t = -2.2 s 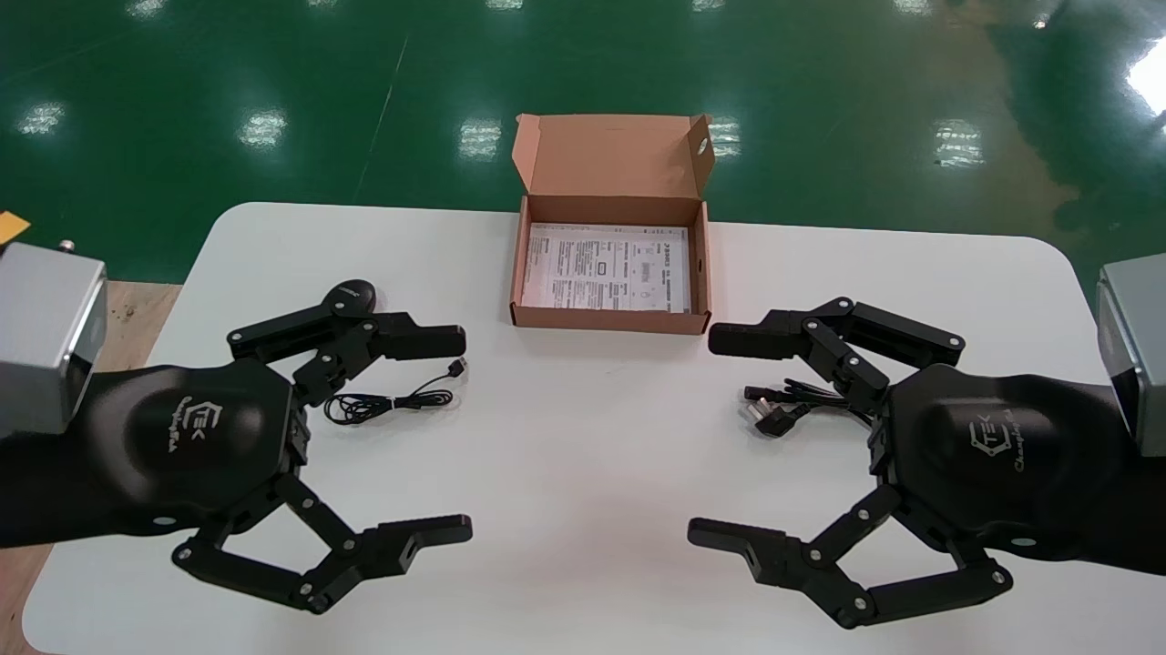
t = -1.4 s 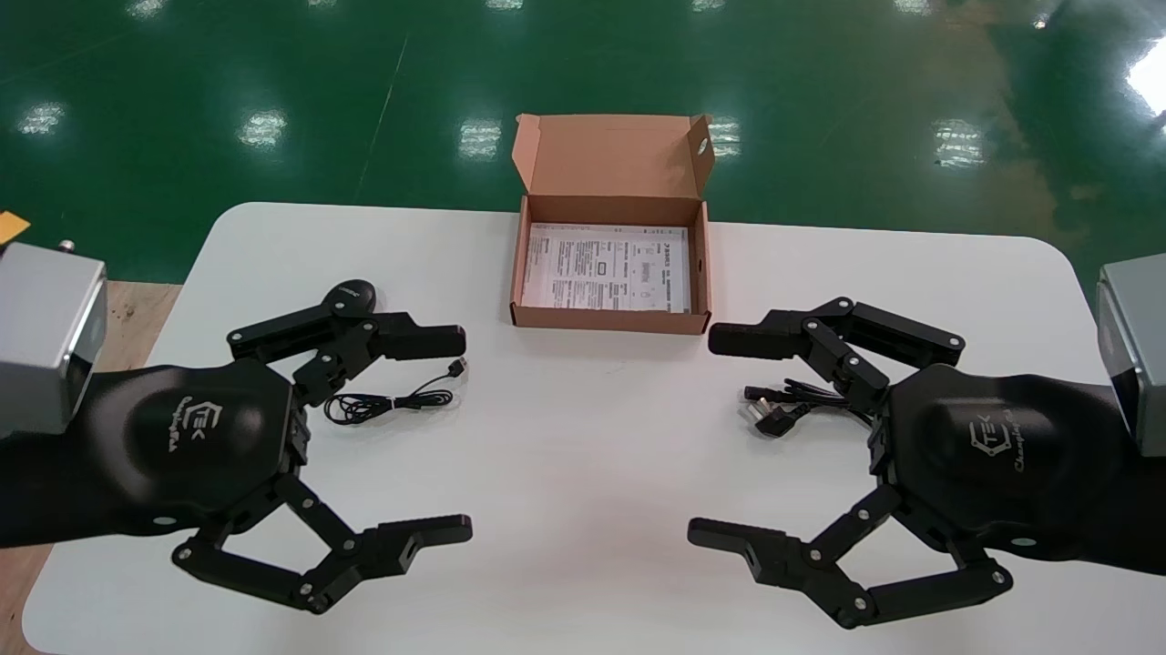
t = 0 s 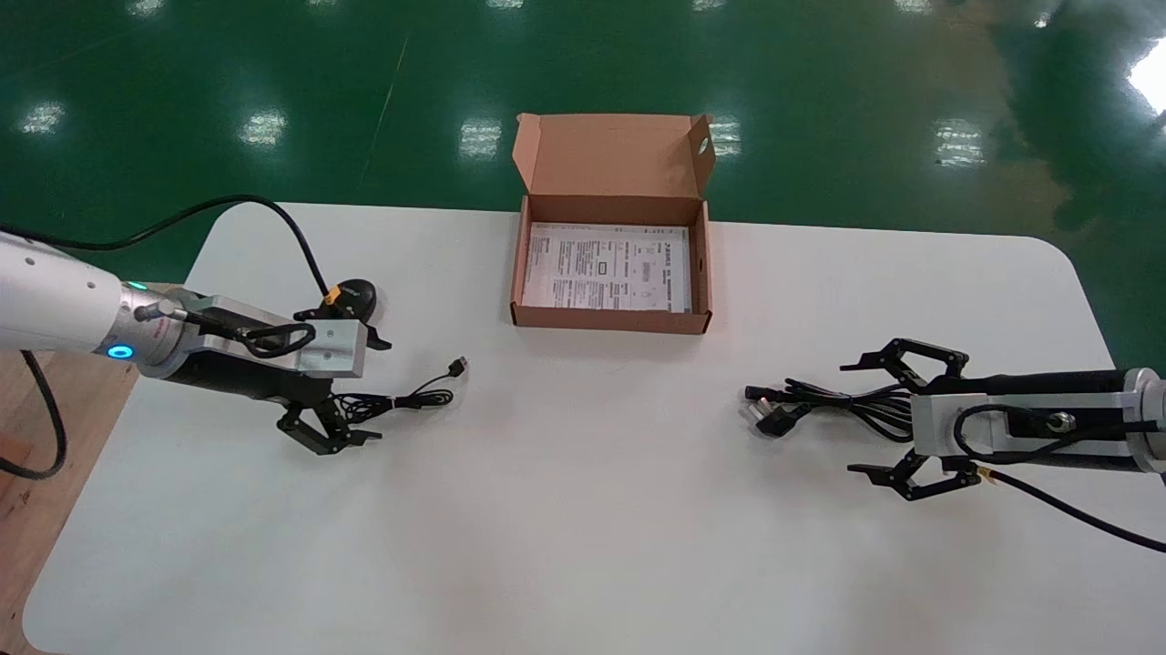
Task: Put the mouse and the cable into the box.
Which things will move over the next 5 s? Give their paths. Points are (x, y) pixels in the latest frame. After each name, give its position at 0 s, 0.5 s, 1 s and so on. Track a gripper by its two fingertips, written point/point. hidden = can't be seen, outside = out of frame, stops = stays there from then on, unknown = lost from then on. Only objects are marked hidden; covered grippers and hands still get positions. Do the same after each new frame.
black wired mouse: (344, 311) (344, 311) (344, 311) (344, 311) (346, 310) (351, 231) (358, 132) (415, 59) (444, 36) (509, 63) (544, 122)
bundled black power cable: (840, 409) (840, 409) (840, 409) (840, 409) (838, 405) (779, 325) (705, 227) (617, 201) (591, 249) (597, 274) (601, 277)
robot's left gripper: (374, 433)/(386, 363) (364, 433)/(374, 365) (361, 436)/(370, 369) (365, 430)/(373, 372) (372, 417)/(376, 385) (378, 356)/(379, 345) (346, 88)/(345, 78) outside outside outside (486, 13)/(488, 3)
robot's right gripper: (866, 443)/(861, 368) (857, 417)/(857, 347) (851, 418)/(852, 350) (849, 412)/(849, 354) (845, 399)/(845, 367) (842, 357)/(843, 347) (759, 206)/(760, 198) (632, 192)/(632, 184) (609, 237)/(608, 230) (607, 255)/(605, 246) (708, 134)/(714, 105)

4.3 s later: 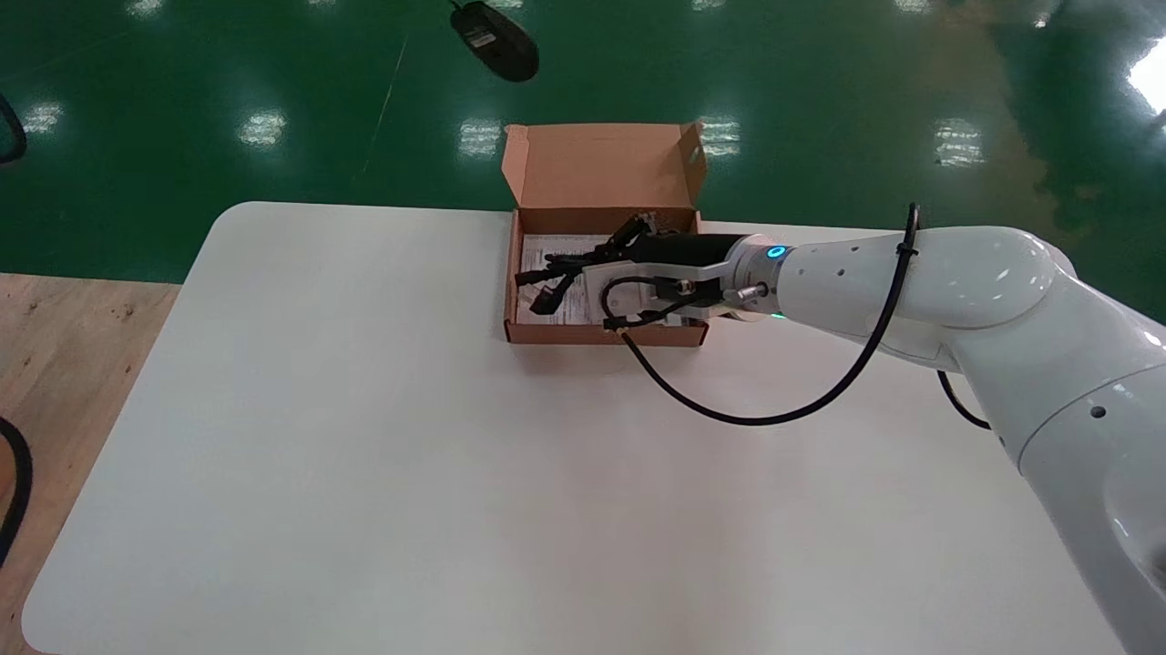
black wired mouse: (496, 40) (530, 98) (565, 156) (610, 178) (619, 171) (634, 231) (650, 266) (652, 293) (650, 307) stops
robot's left gripper: outside outside (566, 81)/(568, 72) (640, 121)/(642, 112) (649, 112)/(651, 104) (642, 142)/(642, 133) (613, 220)/(610, 214) (589, 257)/(586, 252) (594, 272)/(585, 260) (608, 286)/(582, 252) (582, 302)/(546, 242)
robot's right gripper: (608, 254)/(607, 246) (637, 206)/(637, 188) (856, 64)/(879, 8) (987, 83)/outside (999, 105)/(1046, 6) (984, 125)/(1027, 30) (994, 165)/(1032, 75) (982, 189)/(1015, 102) (943, 206)/(976, 121) (850, 227)/(888, 143) (782, 262)/(822, 174)

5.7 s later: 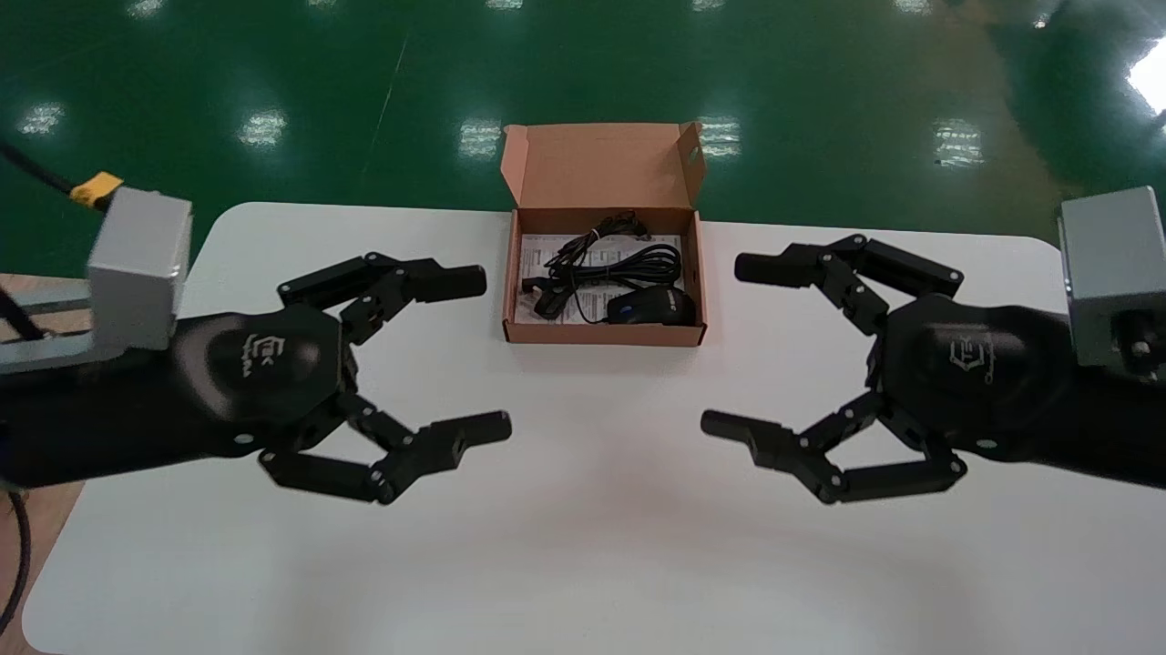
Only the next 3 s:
robot's left gripper: (491, 430)/(473, 309) (442, 555)/(443, 393) (446, 540)/(445, 383) (448, 533)/(446, 378) stops
robot's right gripper: (727, 397)/(752, 280) (717, 532)/(725, 375) (718, 515)/(728, 364) (719, 506)/(730, 358) stops

